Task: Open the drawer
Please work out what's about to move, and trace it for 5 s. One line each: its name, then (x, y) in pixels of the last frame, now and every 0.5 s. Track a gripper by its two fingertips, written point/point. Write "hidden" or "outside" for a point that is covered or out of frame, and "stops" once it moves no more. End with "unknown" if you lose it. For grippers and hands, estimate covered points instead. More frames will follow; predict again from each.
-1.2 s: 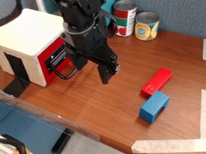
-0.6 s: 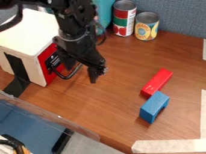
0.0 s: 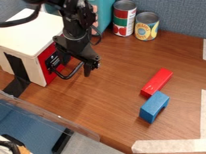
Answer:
red-fronted wooden drawer: (40, 52) (40, 52) (40, 52) (41, 52) (45, 54) (53, 56) (61, 59) (68, 61) (72, 63) (73, 65) (72, 67)
white toy sushi with black band: hidden hidden hidden hidden (42, 52) (47, 53) (56, 56) (61, 57) (65, 59) (67, 61) (68, 63)
blue cloth: hidden hidden hidden hidden (45, 49) (50, 50) (58, 52) (64, 54) (68, 55) (69, 57) (69, 59)
black robot gripper: (64, 65)/(87, 77) (70, 63)/(92, 73) (70, 67)/(90, 77) (75, 71)/(85, 76) (81, 73)/(87, 76) (91, 76)/(96, 78) (100, 78)/(106, 80) (107, 78)/(113, 79) (111, 79)/(118, 80) (110, 86)/(120, 87) (100, 85)/(124, 84)

